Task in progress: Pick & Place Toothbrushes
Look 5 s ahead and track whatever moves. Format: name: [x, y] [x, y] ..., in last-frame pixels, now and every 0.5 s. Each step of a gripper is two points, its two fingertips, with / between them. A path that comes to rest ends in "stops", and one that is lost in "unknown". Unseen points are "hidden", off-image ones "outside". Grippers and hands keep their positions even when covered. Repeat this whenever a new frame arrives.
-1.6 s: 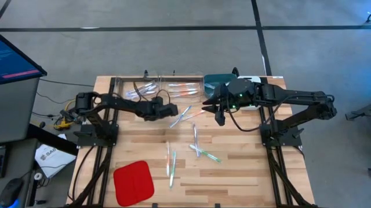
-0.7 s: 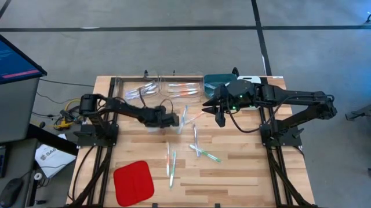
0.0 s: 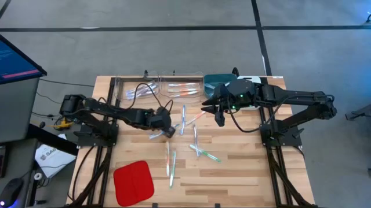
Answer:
blue toothbrush: [164, 131] [164, 131] [164, 131] [165, 131] [164, 133] [164, 135] [173, 134] [182, 133] [186, 129] [187, 124] [187, 125]
robot's left gripper: [169, 122]/[169, 122] [160, 128]/[165, 134] [156, 128]/[162, 136] [160, 129]/[165, 136] [163, 134]/[163, 135] [161, 136]/[161, 136] [175, 138]/[175, 138] [183, 134]/[183, 134] [183, 130]/[183, 130] [185, 124]/[185, 124] [184, 126]/[184, 126]
robot's right gripper: [201, 109]/[202, 105] [200, 110]/[201, 105] [200, 109]/[201, 105] [200, 110]/[201, 105] [200, 111]/[201, 106] [202, 112]/[202, 107] [206, 123]/[205, 119] [206, 134]/[206, 125] [199, 135]/[200, 123] [196, 132]/[196, 120] [193, 131]/[194, 120]

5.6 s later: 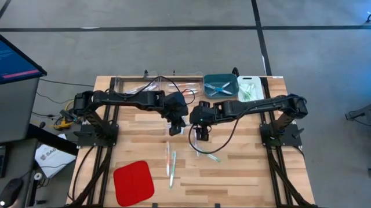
blue toothbrush: [187, 125] [187, 125] [187, 124] [188, 124] [189, 122] [196, 101] [212, 85] [220, 83] [221, 84] [221, 87] [220, 88]
robot's left gripper: [184, 126]/[184, 126] [185, 126]/[185, 126] [186, 125]/[186, 125] [187, 125]/[187, 125] [187, 121]/[187, 124] [184, 99]/[186, 106] [177, 94]/[179, 101] [184, 92]/[186, 97] [185, 96]/[186, 101] stops
robot's right gripper: [193, 128]/[194, 119] [193, 125]/[194, 121] [193, 126]/[194, 120] [194, 124]/[194, 122] [194, 123]/[195, 122] [195, 108]/[195, 107] [223, 88]/[224, 87] [227, 83]/[227, 82] [226, 90]/[226, 89] [226, 89]/[227, 88] [223, 89]/[226, 84]

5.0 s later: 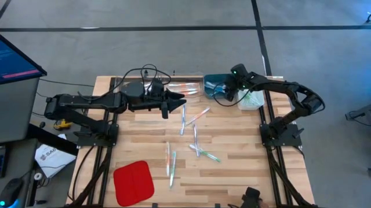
robot's left gripper: [184, 96]/[186, 100] [185, 96]/[186, 100] [184, 120]/[183, 124] [174, 152]/[174, 155] [172, 153]/[173, 156] [174, 149]/[175, 152] [175, 147]/[176, 149] [176, 145]/[176, 148] [176, 144]/[177, 146] stops
robot's right gripper: [223, 89]/[226, 84] [222, 81]/[225, 74] [207, 91]/[210, 84] [205, 115]/[206, 107] [204, 127]/[201, 119] [203, 118]/[199, 110] [202, 117]/[199, 109] [200, 115]/[197, 107] [200, 117]/[197, 110] [199, 115]/[198, 107] [197, 114]/[204, 110]

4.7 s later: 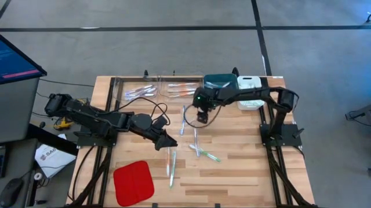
orange toothbrush: [198, 116] [198, 116] [198, 119] [199, 127] [199, 132] [199, 132] [198, 132] [204, 122] [204, 102] [187, 88] [179, 81]
purple toothbrush: [196, 140] [196, 140] [197, 142] [198, 149] [199, 153] stops
robot's left gripper: [176, 143]/[177, 145] [177, 141]/[178, 143] [177, 141]/[178, 143] [177, 141]/[178, 143] [177, 141]/[178, 143] [177, 140]/[178, 143] [177, 140]/[178, 143] [177, 140]/[178, 143] [178, 137]/[179, 139] [175, 140]/[175, 142] [173, 133]/[173, 135]
robot's right gripper: [198, 115]/[200, 107] [194, 113]/[201, 109] [197, 116]/[203, 112] [196, 119]/[202, 112] [207, 133]/[202, 125] [207, 132]/[202, 124] [207, 132]/[205, 128] [207, 126]/[207, 125] [192, 91]/[192, 91] [183, 79]/[183, 78] [186, 87]/[186, 87]

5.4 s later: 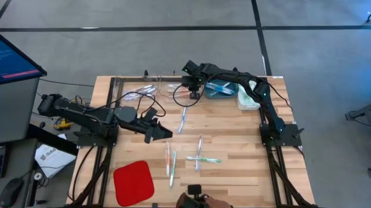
robot's left gripper: [173, 133]/[172, 136] [173, 133]/[172, 136] [173, 132]/[173, 134] [173, 132]/[173, 134] [170, 144]/[169, 147] [164, 159]/[163, 163] [181, 174]/[182, 177] [179, 181]/[181, 183] [172, 172]/[173, 172] [175, 164]/[175, 164] [183, 162]/[183, 162]
robot's right gripper: [190, 88]/[190, 88] [189, 88]/[189, 83] [184, 76]/[185, 67] [192, 74]/[194, 64] [198, 93]/[201, 82] [197, 122]/[198, 110] [207, 149]/[204, 134] [229, 171]/[220, 154] [249, 185]/[234, 169] [245, 188]/[230, 173] [246, 191]/[231, 176]

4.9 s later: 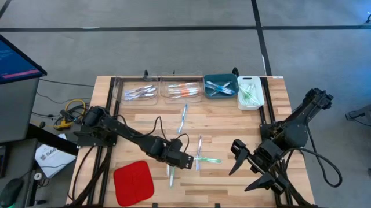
robot's left gripper: [182, 162]/[182, 162] [185, 163]/[185, 163] [210, 162]/[210, 162] [216, 157]/[217, 159] [214, 158]/[215, 165] [197, 168]/[198, 173] [175, 147]/[177, 150] [169, 144]/[171, 145] [164, 166]/[163, 167] [128, 167]/[122, 168] [113, 170]/[106, 170]
robot's right gripper: [246, 191]/[231, 176] [244, 190]/[230, 175] [243, 188]/[229, 173] [241, 187]/[227, 172] [238, 188]/[225, 174] [223, 181]/[216, 169] [212, 155]/[218, 155] [203, 170]/[212, 171] [194, 169]/[202, 175] [186, 159]/[194, 165] [202, 165]/[211, 170]

